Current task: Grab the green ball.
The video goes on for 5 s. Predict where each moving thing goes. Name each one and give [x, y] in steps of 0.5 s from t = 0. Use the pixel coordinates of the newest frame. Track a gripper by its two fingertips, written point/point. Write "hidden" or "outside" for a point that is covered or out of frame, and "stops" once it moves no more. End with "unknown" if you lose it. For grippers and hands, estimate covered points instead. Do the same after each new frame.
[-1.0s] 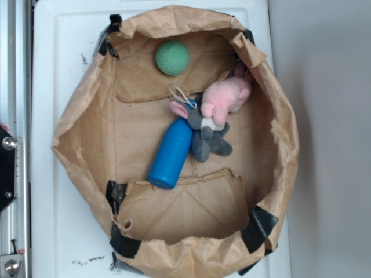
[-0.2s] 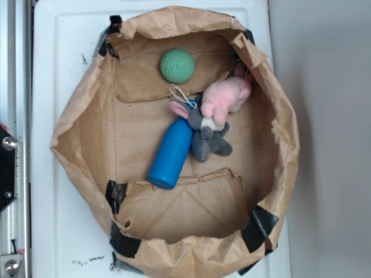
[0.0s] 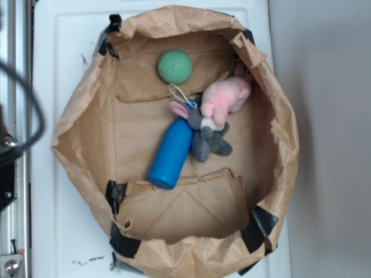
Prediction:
green ball: [175, 67] [172, 69] hidden [166, 62] [167, 63] hidden hidden hidden hidden [166, 61] [166, 61]
brown paper bag: [177, 144] [177, 144] [177, 144] [177, 144] [177, 143] [177, 142] [177, 144] [177, 144] [178, 142] [180, 137] [180, 137]
black robot gripper: outside [87, 49]/[134, 38] [139, 73]/[188, 63] [152, 44]/[207, 40] [150, 50]/[203, 45] [144, 63]/[193, 58] [132, 72]/[180, 67] [139, 91]/[184, 84] [144, 72]/[190, 64] [140, 41]/[186, 31] [145, 42]/[191, 34]

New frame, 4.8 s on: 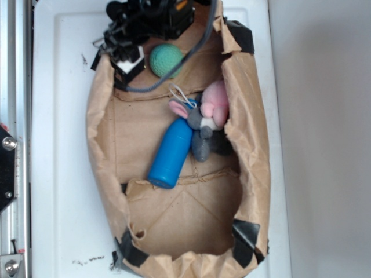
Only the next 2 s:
black robot gripper: [141, 39]/[187, 30] [152, 47]/[198, 40] [163, 54]/[208, 51] [175, 61]/[219, 62] [177, 69]/[220, 70]

